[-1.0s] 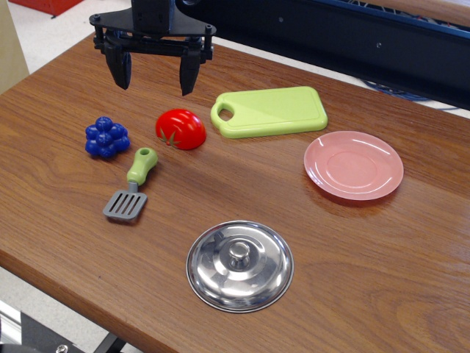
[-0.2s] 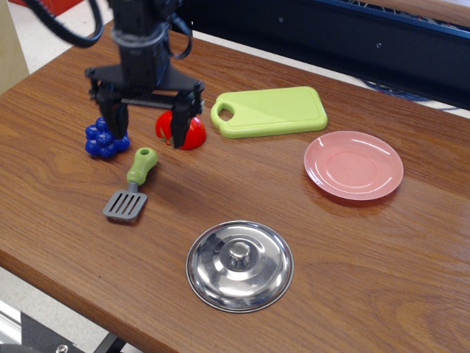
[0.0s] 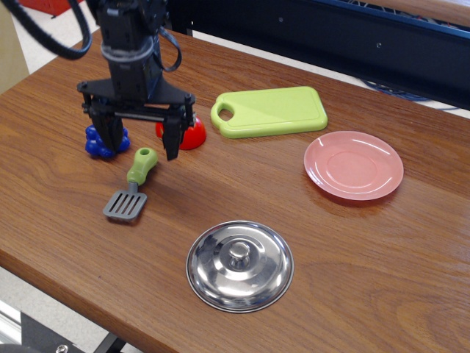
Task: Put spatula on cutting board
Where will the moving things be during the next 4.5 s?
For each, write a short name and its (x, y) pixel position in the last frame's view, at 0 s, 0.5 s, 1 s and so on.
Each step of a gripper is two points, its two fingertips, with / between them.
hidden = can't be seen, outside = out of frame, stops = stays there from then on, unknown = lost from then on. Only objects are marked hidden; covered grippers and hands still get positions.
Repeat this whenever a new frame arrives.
green-handled grey spatula: (132, 186) (132, 186) (137, 188) (151, 187) (165, 186) (214, 129) (254, 95) (273, 94) (284, 109) (284, 109)
black robot gripper: (114, 152)/(172, 160) (122, 162)/(178, 171) (131, 174)/(186, 184) (144, 175)/(187, 181) (156, 175)/(189, 177) (193, 121)/(217, 116) (223, 96)/(235, 85) (242, 99)/(251, 87) (256, 113)/(264, 101) (254, 87)/(269, 65)

